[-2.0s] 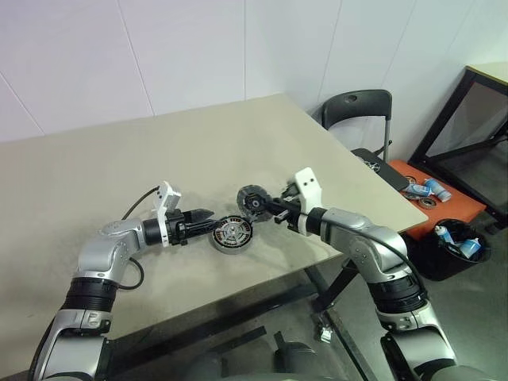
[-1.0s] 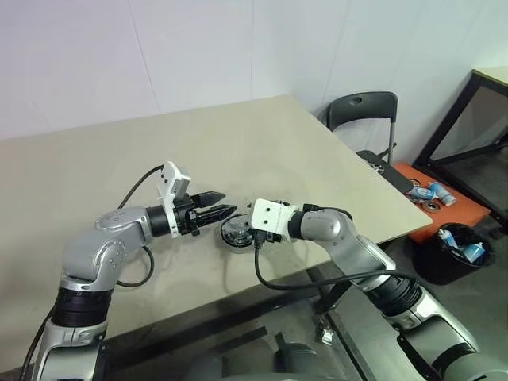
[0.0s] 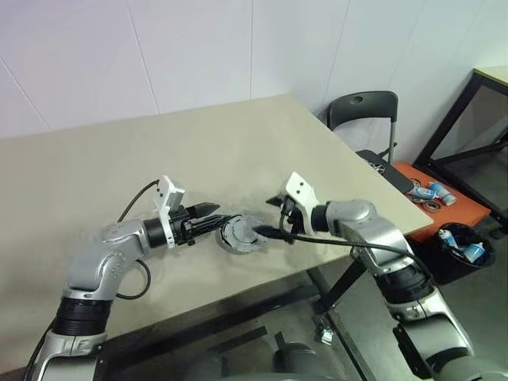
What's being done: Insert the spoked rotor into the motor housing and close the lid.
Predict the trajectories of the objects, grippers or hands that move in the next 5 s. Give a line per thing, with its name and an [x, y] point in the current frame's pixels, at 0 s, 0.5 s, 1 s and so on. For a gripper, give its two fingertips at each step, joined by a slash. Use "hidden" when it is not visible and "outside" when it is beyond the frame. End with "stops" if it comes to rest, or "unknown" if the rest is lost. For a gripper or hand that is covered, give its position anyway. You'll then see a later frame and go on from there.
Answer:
left gripper: [232, 217]/[221, 206] [225, 221]/[215, 210] [223, 222]/[213, 210] [220, 226]/[210, 214] [220, 224]/[210, 213] [220, 223]/[211, 212] [221, 222]/[211, 211] [223, 222]/[212, 211] [228, 221]/[217, 211] [234, 219]/[223, 218] [237, 221]/[227, 222]
right gripper: [252, 229]/[265, 202] [239, 239]/[253, 211] [233, 244]/[248, 217] [237, 240]/[249, 219] [233, 234]/[245, 216] [231, 234]/[243, 215] stops

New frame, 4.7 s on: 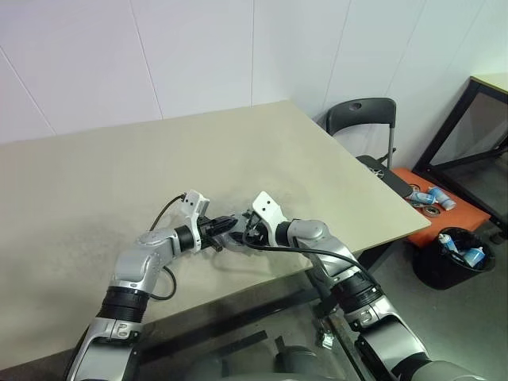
left gripper: [238, 220]/[227, 221] [237, 222]/[226, 223] [235, 224]/[226, 224] [235, 225]/[226, 225] [239, 225]/[229, 224] [241, 224]/[232, 224] [240, 223]/[230, 224] [237, 223]/[227, 223] [232, 218]/[223, 220] [228, 217]/[220, 219] [225, 216]/[217, 219]
right gripper: [228, 233]/[241, 214] [228, 234]/[242, 215] [228, 234]/[242, 215] [231, 233]/[246, 214] [244, 220]/[262, 205] [257, 216]/[270, 217] [252, 232]/[263, 243] [246, 230]/[257, 243] [238, 222]/[249, 237] [236, 220]/[245, 237] [237, 220]/[245, 237]

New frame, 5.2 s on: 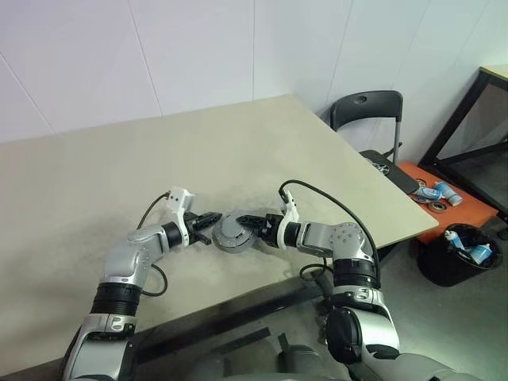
round gray motor lid: [234, 229] [237, 220] [236, 194] [229, 182] [225, 182] [224, 182] [226, 182] [213, 180] [179, 177] [136, 182] [111, 211]
round gray motor housing: [234, 233] [237, 225] [236, 199] [229, 187] [226, 186] [224, 186] [227, 186] [214, 185] [179, 181] [136, 186] [112, 215]
left gripper: [223, 214]/[214, 217] [190, 187]/[182, 199] [187, 206]/[180, 220] [202, 195]/[197, 212] [219, 182]/[213, 201] [229, 175]/[222, 193] [224, 174]/[220, 191] [208, 172]/[205, 188] [171, 168]/[171, 183] [125, 172]/[128, 187] [105, 201]/[108, 215]
right gripper: [236, 219]/[244, 237] [240, 209]/[246, 226] [242, 187]/[246, 202] [235, 171]/[239, 189] [231, 170]/[235, 188] [229, 170]/[234, 188] [231, 170]/[236, 189] [231, 170]/[236, 188] [228, 169]/[235, 187] [223, 168]/[231, 187] [220, 171]/[229, 189]

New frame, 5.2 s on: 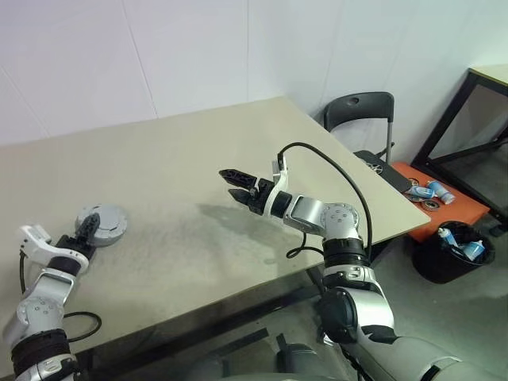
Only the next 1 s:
round gray motor lid: [102, 223] [94, 227] [92, 227]
round gray motor housing: [102, 227] [94, 231] [92, 231]
left gripper: [97, 213]/[100, 226] [41, 195]/[44, 206] [170, 199]/[156, 186]
right gripper: [219, 172]/[228, 190] [220, 171]/[229, 189] [236, 180]/[254, 174]

